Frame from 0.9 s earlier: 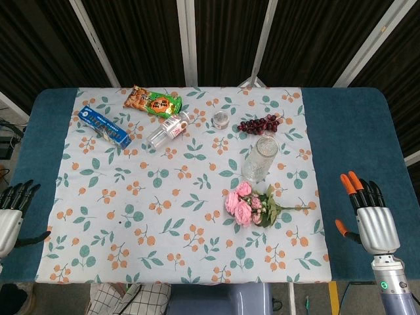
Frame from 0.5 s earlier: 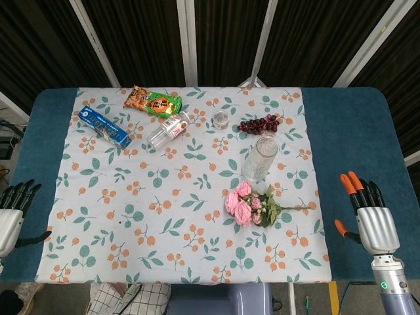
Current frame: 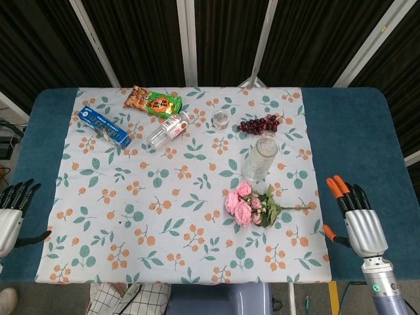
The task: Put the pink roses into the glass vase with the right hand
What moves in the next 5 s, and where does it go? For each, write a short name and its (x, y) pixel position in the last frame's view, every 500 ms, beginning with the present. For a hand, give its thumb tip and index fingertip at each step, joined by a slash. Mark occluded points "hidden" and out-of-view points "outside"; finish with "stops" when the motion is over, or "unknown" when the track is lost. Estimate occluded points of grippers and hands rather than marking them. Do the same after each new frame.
pink rose bouquet: (255, 205) (255, 205) (255, 205) (256, 208) (267, 195) (325, 129) (321, 90) (295, 88) (285, 98) (280, 112) (276, 120)
right robot hand: (324, 226)/(328, 179) (282, 231)/(279, 184) (262, 225)/(259, 183) (259, 222)/(258, 199) (268, 208)/(273, 186) (313, 144)/(328, 123) (300, 103)/(317, 95) (276, 100)/(295, 92) (269, 109)/(288, 100) (265, 122)/(284, 112) (262, 129)/(280, 118)

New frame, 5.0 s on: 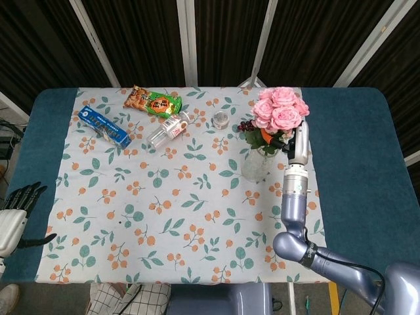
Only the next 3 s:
pink rose bouquet: (276, 121) (274, 124) (279, 129) (282, 134) (284, 140) stops
right robot hand: (262, 129)/(280, 118) (260, 132)/(278, 121) (262, 144)/(280, 121) (267, 152)/(287, 125) (273, 165)/(295, 132) (290, 186)/(308, 145) (306, 198)/(317, 153)

